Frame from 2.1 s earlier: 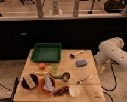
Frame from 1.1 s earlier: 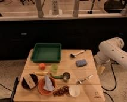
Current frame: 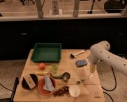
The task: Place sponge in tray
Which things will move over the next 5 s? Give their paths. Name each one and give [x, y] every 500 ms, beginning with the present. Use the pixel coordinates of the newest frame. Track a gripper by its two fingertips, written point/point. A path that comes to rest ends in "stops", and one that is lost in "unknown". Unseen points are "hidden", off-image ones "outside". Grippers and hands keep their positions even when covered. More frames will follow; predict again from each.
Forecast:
robot's right gripper: [92, 72]/[88, 60] [90, 72]/[86, 59] [89, 71]/[85, 59] [88, 71]/[84, 60] [87, 71]/[84, 60] [87, 71]/[83, 60] [86, 71]/[83, 60] [86, 71]/[83, 60] [85, 70]/[82, 60] stops

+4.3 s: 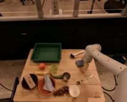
blue sponge: [82, 63] [82, 63] [82, 65] [82, 65] [83, 64] [82, 62] [81, 61] [81, 61] stops
robot's right gripper: [85, 70]/[82, 60] [84, 70]/[82, 60] [84, 69]/[82, 62] [85, 67]/[85, 65] [85, 64]/[84, 63] [84, 63]/[83, 60] [83, 63]/[82, 59] [82, 61]/[81, 59] stops

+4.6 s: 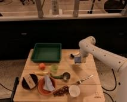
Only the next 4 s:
robot's right gripper: [82, 60]/[81, 58] [82, 60]/[81, 58] [83, 61]/[82, 58] [83, 62]/[82, 58] [84, 62]/[83, 58] [84, 62]/[83, 59] [84, 62]/[83, 59] [83, 60]/[82, 59] [80, 57]/[80, 57]

